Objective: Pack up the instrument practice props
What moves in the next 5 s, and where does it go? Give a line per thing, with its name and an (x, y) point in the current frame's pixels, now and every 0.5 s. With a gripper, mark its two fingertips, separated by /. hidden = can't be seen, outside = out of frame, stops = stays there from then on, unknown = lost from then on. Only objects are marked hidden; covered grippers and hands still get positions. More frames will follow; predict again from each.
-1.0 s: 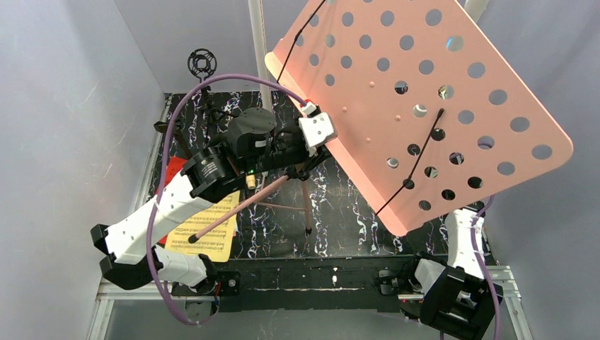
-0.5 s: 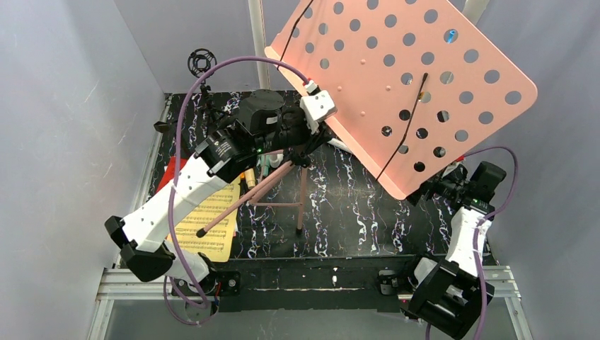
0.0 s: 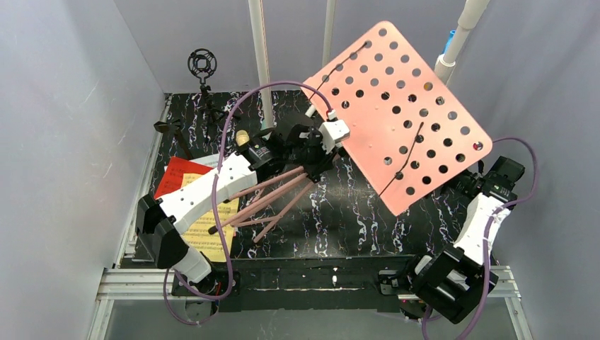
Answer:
pink perforated music stand: (377, 129) (357, 133) (343, 138) (337, 139) (335, 142) (332, 148) (331, 157) (326, 163) (320, 176) stops
yellow sheet music: (203, 219) (203, 219) (201, 220) (200, 220) (199, 220) (198, 220) (195, 221) (192, 221) stops
robot's left gripper: (332, 159)/(334, 163) (319, 159)/(321, 162) (312, 167)/(314, 170) (310, 165)/(312, 168) (308, 165)/(310, 167) (301, 170)/(303, 173) (302, 176)/(304, 179) (300, 180)/(302, 183) (300, 172)/(303, 177) (300, 159)/(308, 169) (282, 157)/(300, 176)
robot's right gripper: (408, 176)/(425, 162) (415, 183)/(434, 174) (416, 186)/(436, 177) (419, 186)/(440, 178) (422, 188)/(444, 182) (421, 188)/(443, 182) (420, 189)/(441, 182) (419, 189)/(440, 183) (418, 191)/(438, 185) stops

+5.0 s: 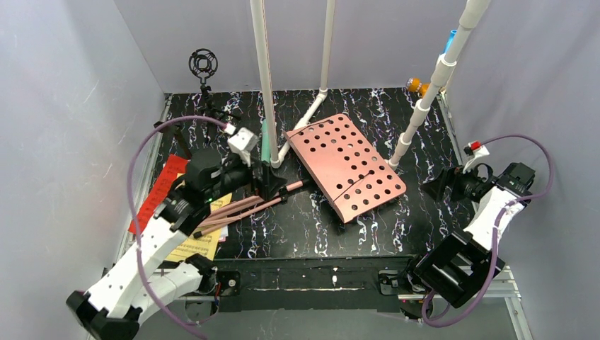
robot's left gripper: (266, 162)/(286, 179) (230, 173)/(256, 186) (209, 184)/(238, 194) (203, 191)/(232, 198) (207, 189)/(236, 195) (216, 166)/(243, 174) (213, 165)/(240, 173) (207, 165)/(235, 173) (206, 167)/(234, 174) stops
robot's right gripper: (421, 185)/(441, 180) (435, 156)/(457, 157) (442, 150)/(467, 157) (415, 144)/(437, 149) (396, 156)/(419, 153) (402, 152)/(428, 149) (412, 135)/(443, 131) (420, 124)/(453, 120) (427, 120)/(462, 118) (426, 123)/(461, 122) (426, 125)/(461, 123)

